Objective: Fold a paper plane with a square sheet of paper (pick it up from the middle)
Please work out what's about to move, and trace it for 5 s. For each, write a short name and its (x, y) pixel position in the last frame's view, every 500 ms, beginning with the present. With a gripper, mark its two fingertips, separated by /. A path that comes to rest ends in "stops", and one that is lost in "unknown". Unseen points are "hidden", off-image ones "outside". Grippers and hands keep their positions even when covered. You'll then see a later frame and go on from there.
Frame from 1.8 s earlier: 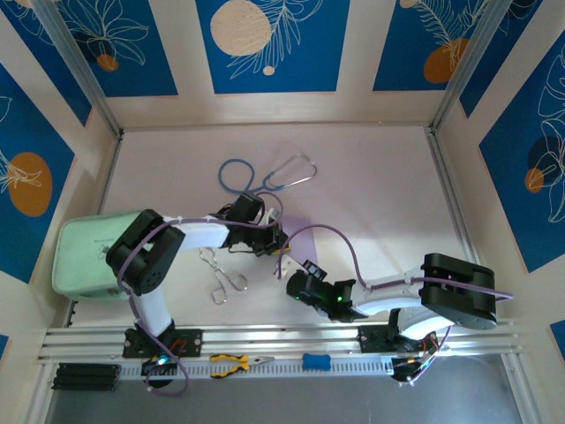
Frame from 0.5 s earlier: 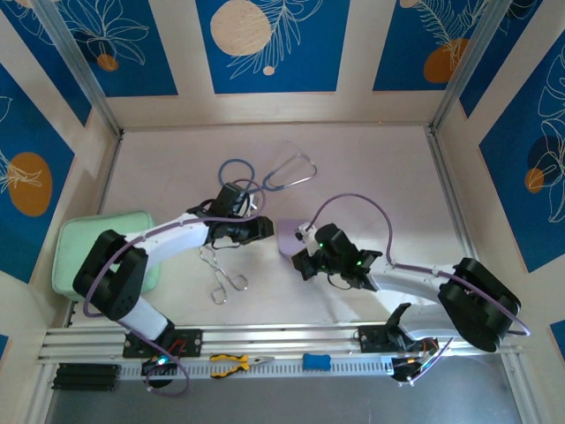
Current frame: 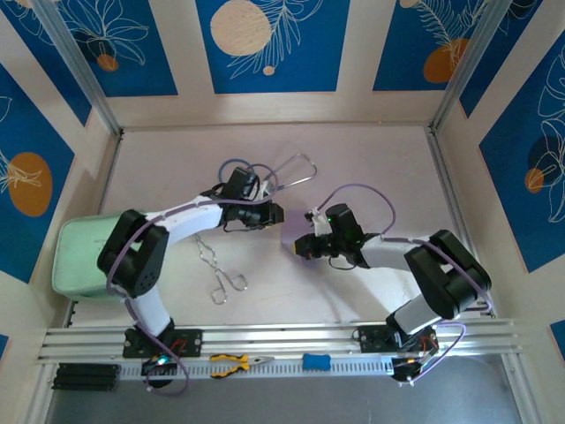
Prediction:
robot's left gripper: (278, 222)/(283, 220) (296, 210)/(299, 208) (295, 222)/(298, 221) stops
robot's right gripper: (294, 247)/(294, 247) (293, 244)/(293, 244) (293, 244)/(293, 244) (296, 241)/(297, 241) (301, 240)/(301, 240) (303, 240)/(303, 240) stops

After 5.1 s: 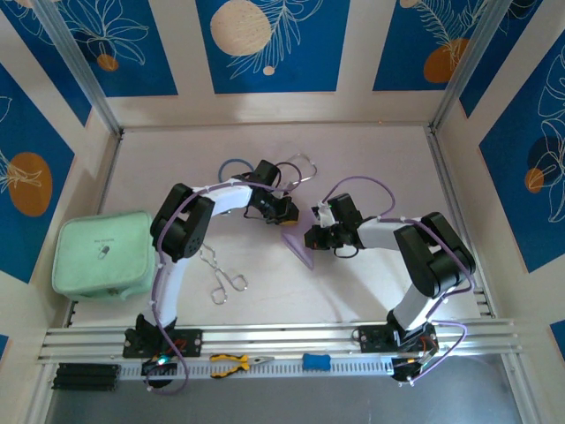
robot's left gripper: (295, 222)/(298, 221) (294, 208)/(297, 207) (296, 237)/(296, 237) (300, 237)/(300, 236) (296, 244)/(296, 243) stops
robot's right gripper: (306, 242)/(306, 242) (306, 242)/(306, 242) (306, 242)/(306, 242) (306, 242)/(306, 242) (306, 242)/(306, 242) (302, 238)/(309, 238) (297, 248)/(297, 248) (294, 256)/(295, 256) (300, 258)/(301, 258) (303, 259)/(304, 259) (306, 264)/(306, 264)

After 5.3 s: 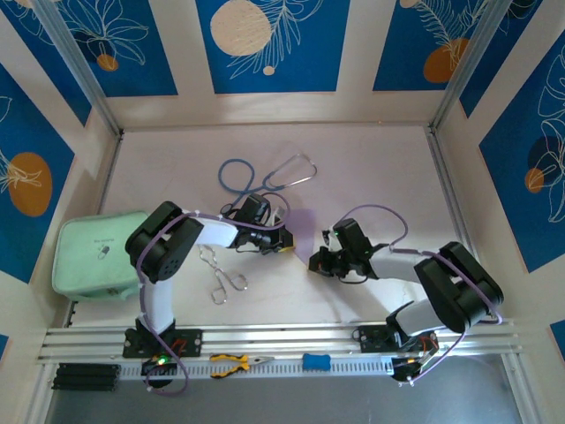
robot's left gripper: (294, 247)/(295, 247) (295, 247)/(295, 247) (295, 247)/(295, 247) (301, 249)/(302, 249) (298, 250)/(299, 250) (298, 249)/(298, 248) (296, 247)/(297, 247) (284, 236)/(285, 236) (272, 231)/(273, 230) (289, 231)/(289, 231) (292, 245)/(292, 245)
robot's right gripper: (309, 267)/(310, 267) (305, 256)/(305, 256) (303, 259)/(304, 259) (303, 259)/(303, 259) (303, 259)/(303, 259) (305, 253)/(306, 254) (305, 257)/(306, 257) stops

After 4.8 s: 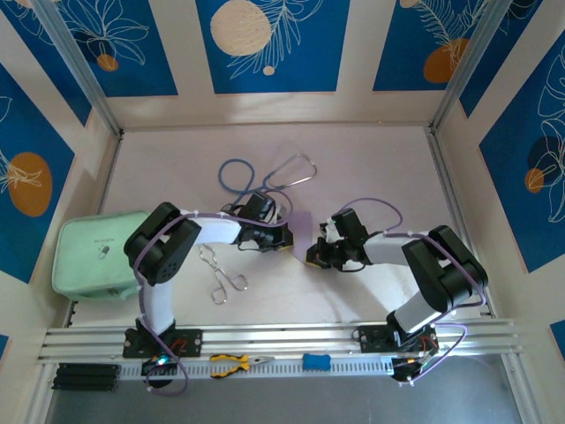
robot's left gripper: (293, 244)/(293, 244) (292, 245)/(292, 245) (292, 245)/(292, 245) (290, 247)/(291, 247) (290, 248)/(291, 247) (288, 249)/(289, 249) (275, 239)/(284, 235) (270, 242)/(278, 237) (267, 242)/(276, 237) (272, 240)/(280, 233) (281, 232)/(283, 230)
robot's right gripper: (306, 260)/(307, 261) (297, 252)/(297, 252) (309, 269)/(310, 270) (312, 263)/(313, 264) (307, 265)/(308, 265) (308, 262)/(319, 266) (305, 255)/(317, 258) (303, 246)/(311, 249) (305, 243)/(307, 244) (308, 241)/(309, 242) (307, 242)/(312, 244)

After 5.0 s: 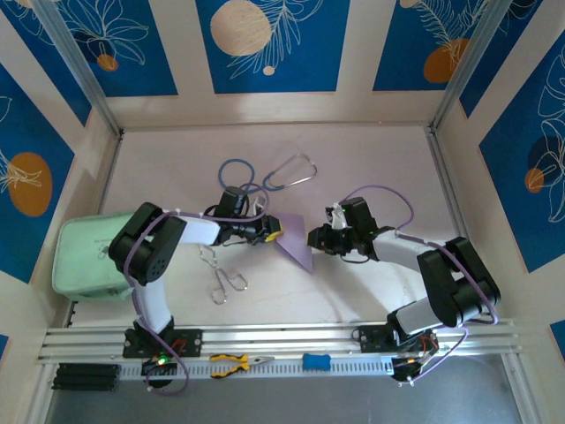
robot's right gripper: (307, 242)/(312, 244) (300, 253)/(315, 247) (296, 257)/(307, 247) (300, 253)/(308, 247) (301, 253)/(306, 250) (303, 252)/(307, 248) (302, 252)/(306, 249) (302, 253)/(303, 252) (300, 255)/(301, 255) stops

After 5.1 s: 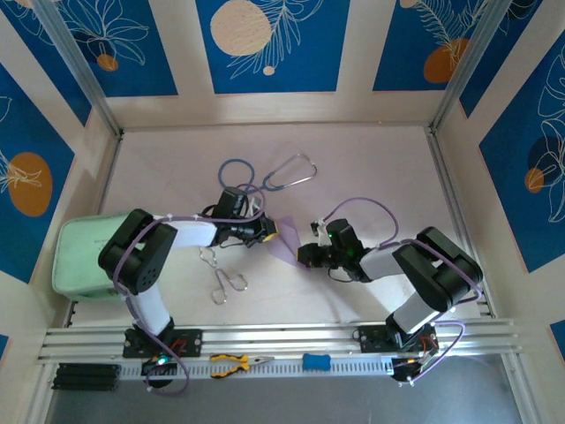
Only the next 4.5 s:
robot's left gripper: (278, 233)/(278, 233) (282, 238)/(282, 238) (280, 242)/(280, 242) (279, 242)/(280, 241) (280, 235)/(280, 235) (288, 234)/(289, 234) stops

